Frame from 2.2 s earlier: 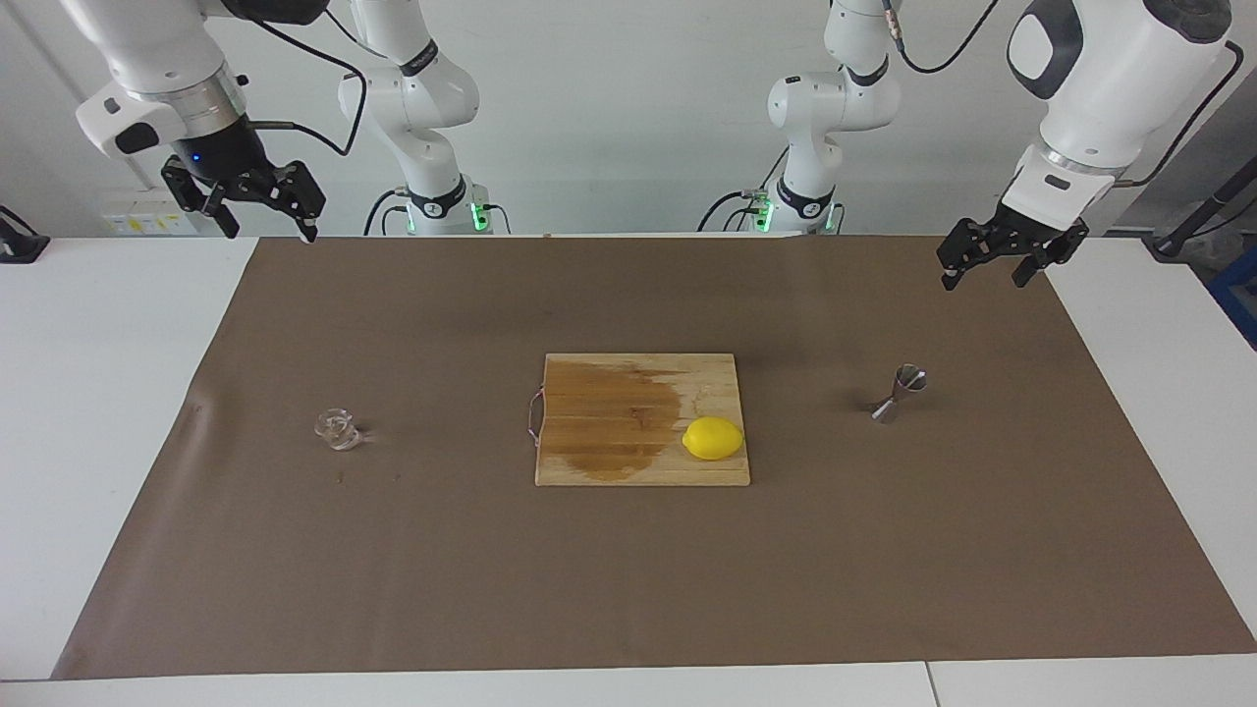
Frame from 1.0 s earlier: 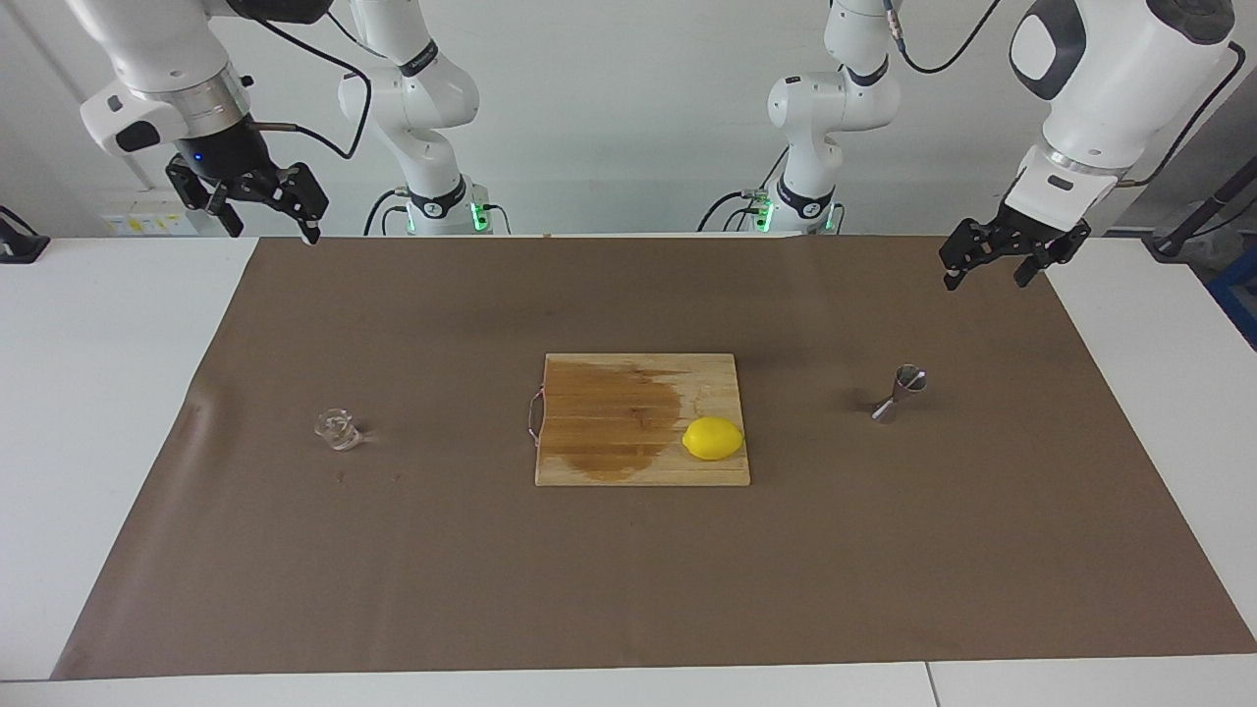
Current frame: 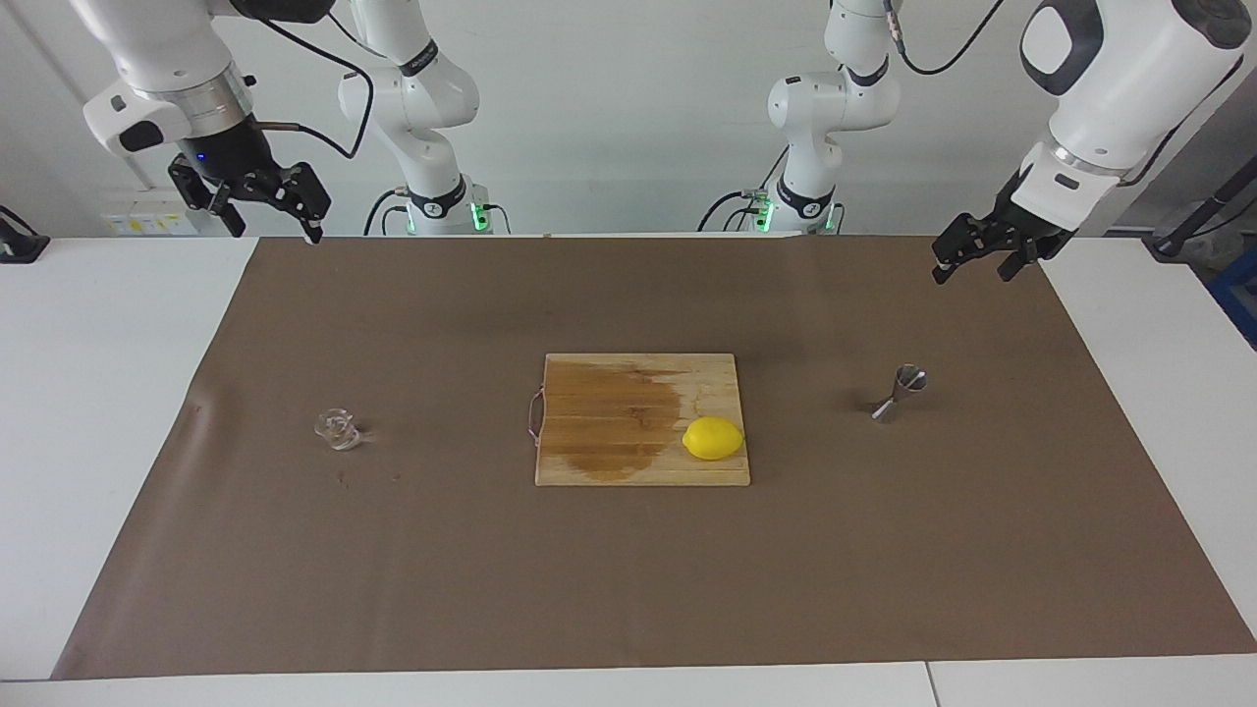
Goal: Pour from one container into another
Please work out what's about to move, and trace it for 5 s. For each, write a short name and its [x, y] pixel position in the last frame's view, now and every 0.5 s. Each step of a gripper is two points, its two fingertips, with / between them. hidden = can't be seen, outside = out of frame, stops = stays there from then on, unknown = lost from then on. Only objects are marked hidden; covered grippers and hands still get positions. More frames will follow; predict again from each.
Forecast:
robot's left gripper: [943, 278]/[1004, 275] [960, 308]/[993, 294] [979, 332]/[980, 294] [975, 355]/[974, 311] [935, 397]/[937, 348] [922, 417]/[919, 363] [932, 419]/[923, 363] [963, 408]/[948, 352] [953, 401]/[937, 347] [942, 403]/[924, 351] [941, 401]/[921, 352]

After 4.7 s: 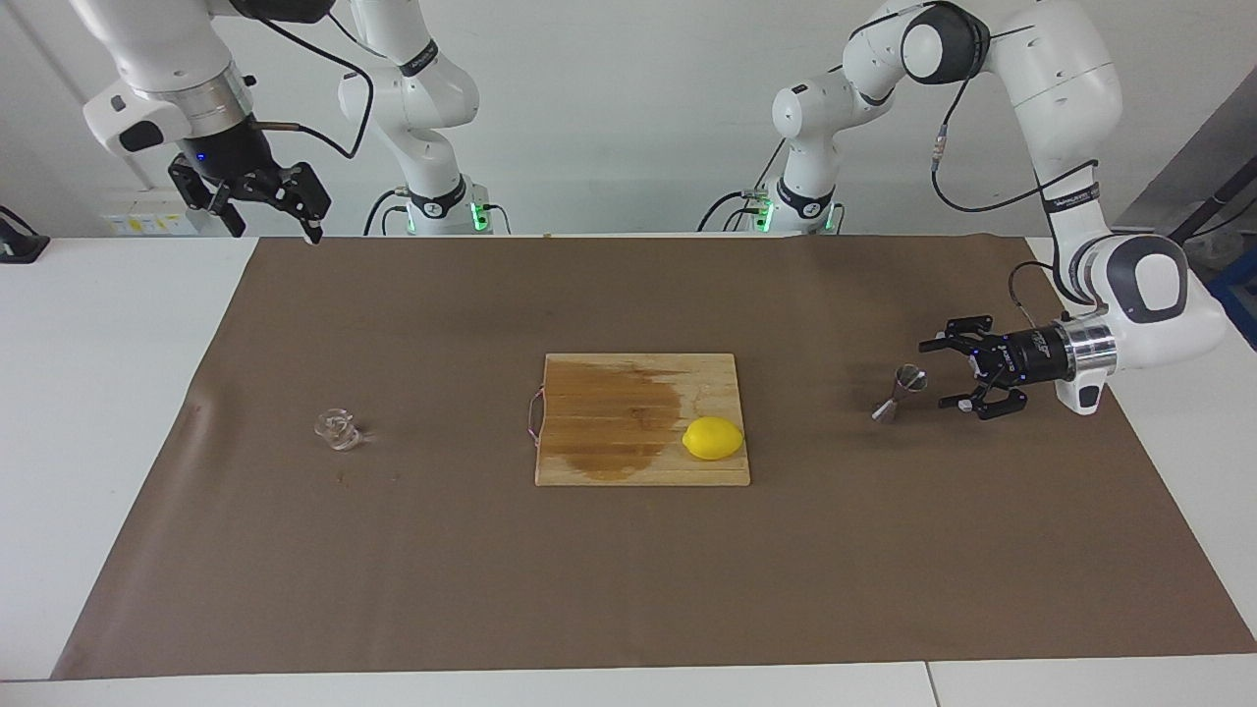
robot's left gripper: [942, 402]/[923, 352] [943, 401]/[922, 353] [934, 408]/[913, 359] [923, 411]/[903, 363] [916, 409]/[897, 361] stops

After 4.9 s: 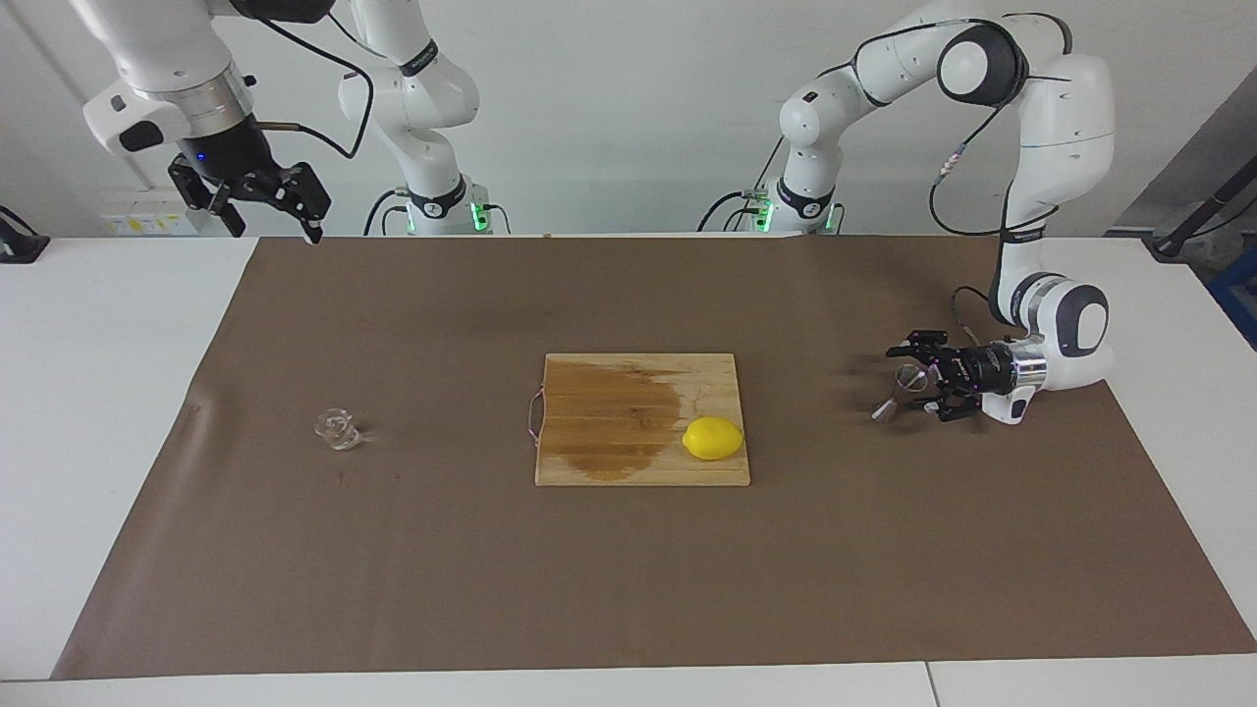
metal jigger: [900, 393] [900, 393] [900, 393] [900, 393] [898, 394] [892, 395] [882, 395] [850, 384] [781, 373] [681, 377] [643, 377]
robot's left gripper: [912, 404]/[892, 357] [915, 404]/[895, 358] [911, 399]/[896, 365] [909, 399]/[896, 371] [907, 398]/[895, 373] [900, 397]/[889, 373] [875, 393]/[865, 366] [832, 374]/[825, 347] [748, 372]/[745, 344] [675, 380]/[673, 352] [633, 380]/[632, 352]

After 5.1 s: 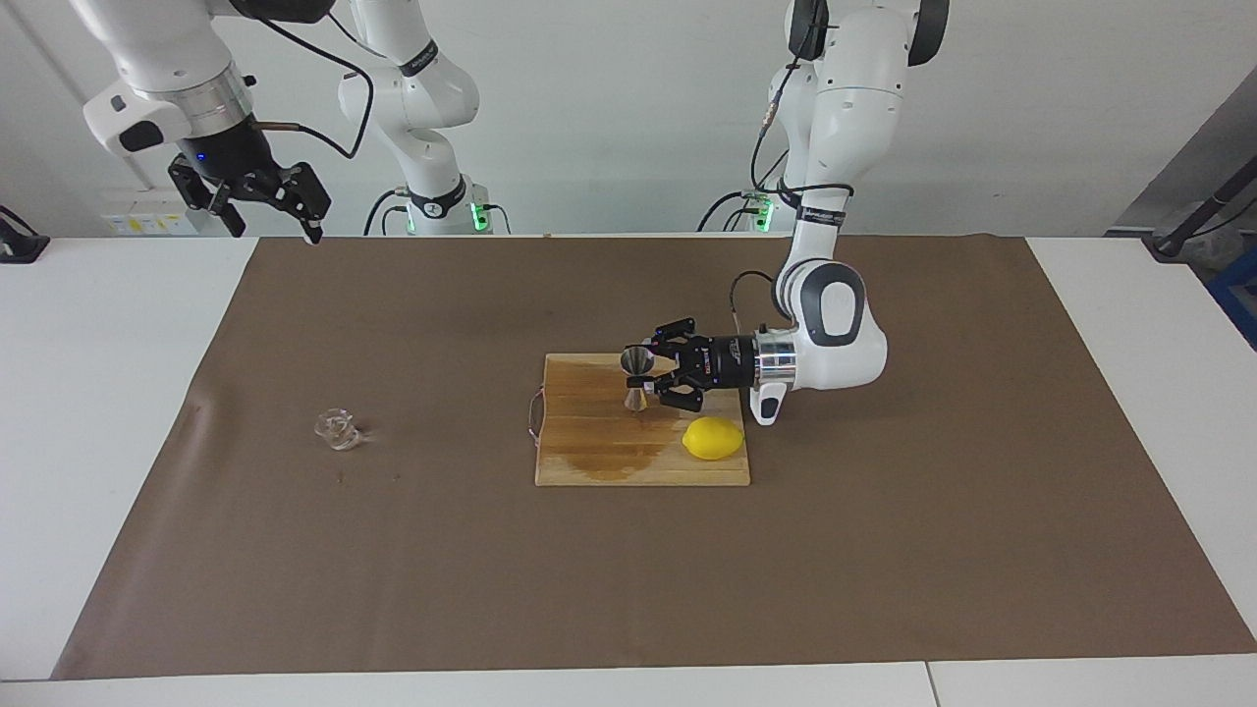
robot's left gripper: [630, 381]/[629, 353] [629, 394]/[628, 367] [630, 397]/[629, 371] [630, 399]/[629, 373] [630, 398]/[629, 373] [638, 411]/[635, 361] [647, 413]/[645, 364] [705, 417]/[702, 369] [775, 404]/[776, 363] [829, 393]/[843, 364] [878, 382]/[919, 371]
robot's right gripper: [242, 232]/[314, 238] [242, 232]/[314, 238] [242, 232]/[314, 238] [242, 232]/[314, 238] [242, 232]/[314, 238] [242, 232]/[314, 238] [239, 231]/[311, 238] [230, 244]/[305, 247] [205, 256]/[280, 252] [192, 283]/[266, 262] [203, 353]/[263, 311]

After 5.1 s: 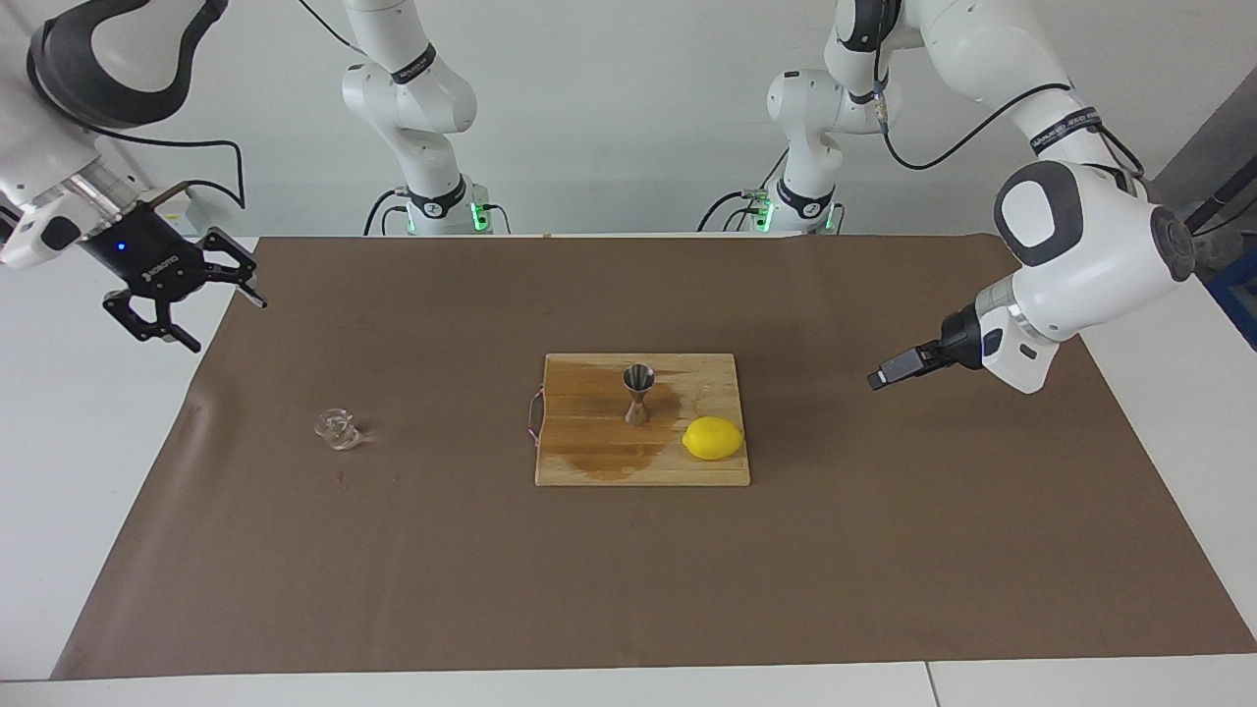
robot's left gripper: [887, 380]/[932, 372] [913, 361]/[973, 366] [927, 315]/[995, 325] [940, 287]/[1006, 295] [945, 260]/[1006, 263] [956, 248]/[1015, 247] [931, 247]/[988, 248] [925, 254]/[983, 256] [944, 281]/[1007, 283] [964, 300]/[1029, 299] [971, 281]/[1035, 277]
robot's right gripper: [207, 368]/[264, 324] [234, 419]/[275, 368] [279, 434]/[305, 381] [288, 438]/[313, 384] [298, 447]/[320, 395] [309, 454]/[330, 402] [322, 457]/[342, 405] [323, 458]/[343, 407] [331, 456]/[348, 410] [338, 450]/[350, 418] [340, 448]/[350, 421]

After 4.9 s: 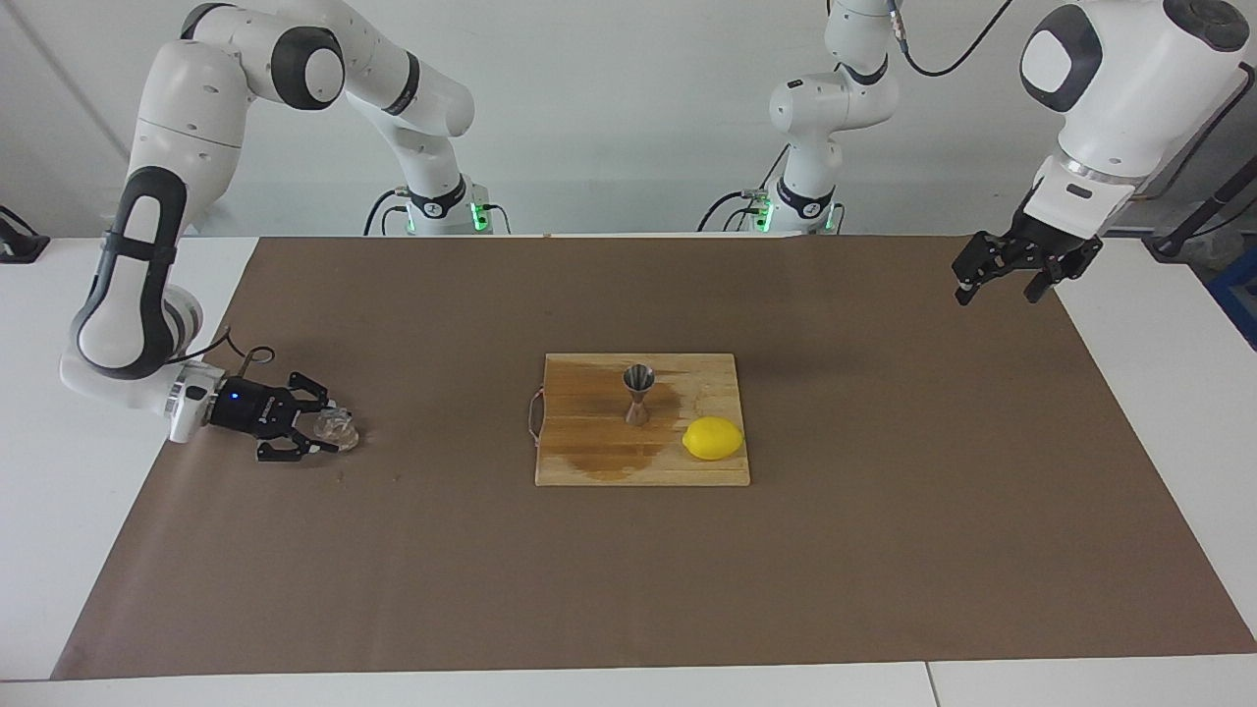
small clear glass: [338, 428] [342, 430] [371, 424] [438, 400] [471, 387] [489, 384] [550, 383] [573, 378] [607, 367] [605, 359] [611, 356]
robot's left gripper: [969, 289]/[1032, 286] [967, 258]/[1031, 251] [950, 256]/[1015, 251] stops
robot's right gripper: [340, 448]/[350, 421] [341, 450]/[352, 423] [383, 444]/[395, 414] [461, 419]/[469, 388] [476, 411]/[482, 381] [508, 407]/[512, 377] [558, 408]/[561, 379] [599, 399]/[602, 371] [605, 390]/[607, 363] stops

